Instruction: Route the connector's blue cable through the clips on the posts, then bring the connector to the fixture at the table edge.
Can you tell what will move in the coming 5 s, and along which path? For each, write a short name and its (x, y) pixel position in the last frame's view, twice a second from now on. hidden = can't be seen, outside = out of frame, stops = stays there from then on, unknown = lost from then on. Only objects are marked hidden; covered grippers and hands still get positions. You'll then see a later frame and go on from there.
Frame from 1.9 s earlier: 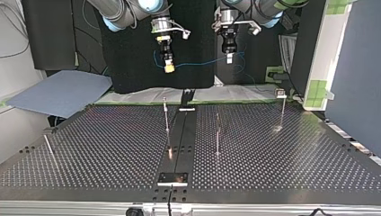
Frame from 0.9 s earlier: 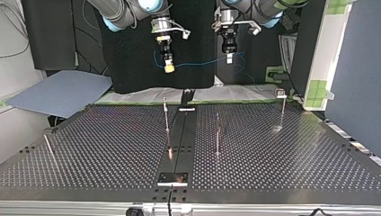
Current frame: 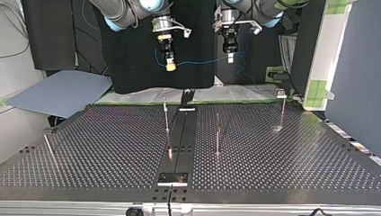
thin blue cable with connector: (216, 60) (218, 56) (218, 56) (217, 58) (215, 62) (214, 66) (208, 75) (206, 84) (206, 92) (205, 99) (201, 105)
robot's left gripper: (231, 62) (231, 58) (231, 58) (232, 59) (233, 60) (236, 66) (235, 81) (236, 91) (243, 100) (251, 112) (244, 115)
robot's right gripper: (172, 67) (174, 61) (174, 60) (176, 62) (182, 63) (176, 67) (167, 76) (164, 85) (163, 91) (159, 98) (153, 102)

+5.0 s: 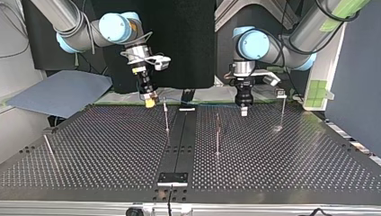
thin blue cable with connector: (201, 105) (200, 107) (199, 112) (198, 112) (197, 112) (196, 113) (196, 118) (194, 122) stops
robot's left gripper: (244, 115) (244, 118) (243, 125) (243, 128) (243, 133) (245, 138) (246, 143) (245, 147) stops
robot's right gripper: (153, 102) (148, 105) (145, 107) (143, 108) (140, 110) (135, 113) (131, 119) (125, 124) (127, 128) (127, 131) (129, 132)

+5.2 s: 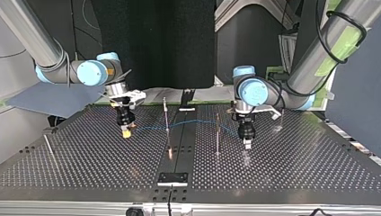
robot's left gripper: (247, 146) (249, 142) (245, 129) (241, 122) (232, 110) (229, 111) (228, 112) (225, 112) (225, 113) (215, 112) (201, 110)

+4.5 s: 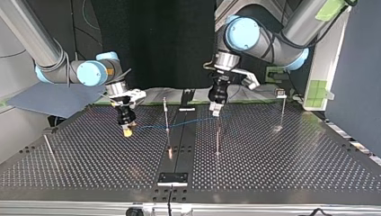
robot's left gripper: (215, 112) (201, 110) (199, 112) (206, 117) (207, 119) (205, 124) (202, 125) (205, 127) (203, 128) (202, 127) (200, 123)

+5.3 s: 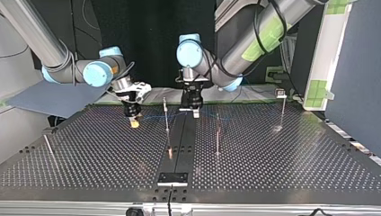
thin blue cable with connector: (199, 112) (203, 107) (205, 103) (204, 100) (204, 100) (205, 100) (203, 102) (202, 103) (201, 104) stops
robot's left gripper: (196, 116) (194, 108) (193, 103) (188, 97) (185, 94) (188, 95) (186, 95) (185, 97) (183, 97) (181, 98) (182, 101)
robot's right gripper: (138, 121) (142, 114) (143, 107) (142, 103) (142, 97) (142, 91) (138, 92) (131, 98) (127, 99) stops

